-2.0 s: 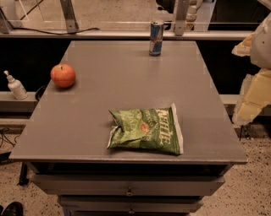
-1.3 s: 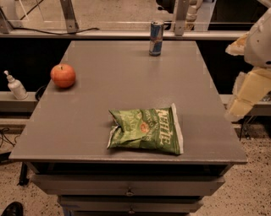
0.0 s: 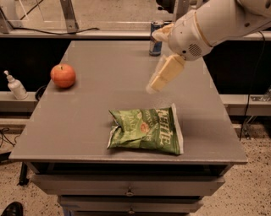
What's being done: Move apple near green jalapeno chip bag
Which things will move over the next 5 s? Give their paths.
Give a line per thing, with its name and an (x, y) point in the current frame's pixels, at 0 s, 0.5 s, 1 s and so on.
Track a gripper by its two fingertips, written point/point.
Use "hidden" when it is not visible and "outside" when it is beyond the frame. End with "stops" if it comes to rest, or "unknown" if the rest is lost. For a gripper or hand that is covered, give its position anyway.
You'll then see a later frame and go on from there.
robot gripper: (149, 90)/(153, 35) (141, 86)/(145, 31) (124, 79)/(130, 29) (111, 76)/(120, 30) (99, 75)/(112, 33) (89, 77)/(103, 38) (77, 83)/(92, 46) (66, 87)/(81, 51) (56, 90)/(73, 55) (50, 91)/(66, 60) (47, 88)/(60, 64)

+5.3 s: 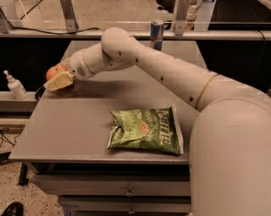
red apple: (58, 76) (67, 69) (76, 62) (83, 59) (87, 61) (90, 65) (95, 74) (105, 85) (128, 90) (166, 88) (193, 92)
robot gripper: (46, 86)/(56, 67) (55, 80)/(63, 60) (64, 74)/(71, 53) (71, 71)/(77, 49) (75, 74)/(81, 51) (78, 78)/(84, 54) (82, 89)/(88, 62) (90, 101)/(96, 70) (112, 109)/(119, 74) (150, 105)/(156, 71) (177, 108)/(182, 76)

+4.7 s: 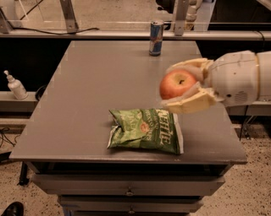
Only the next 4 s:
red apple: (179, 87) (200, 95) (207, 107) (200, 114) (196, 114) (194, 113) (193, 112) stops
robot gripper: (163, 104)/(168, 70) (184, 109)/(190, 79) (192, 119)/(198, 92) (186, 124)/(192, 100) (182, 124)/(189, 101) (180, 123)/(187, 100) (180, 122)/(187, 97) (179, 130)/(192, 93) (180, 133)/(195, 86)

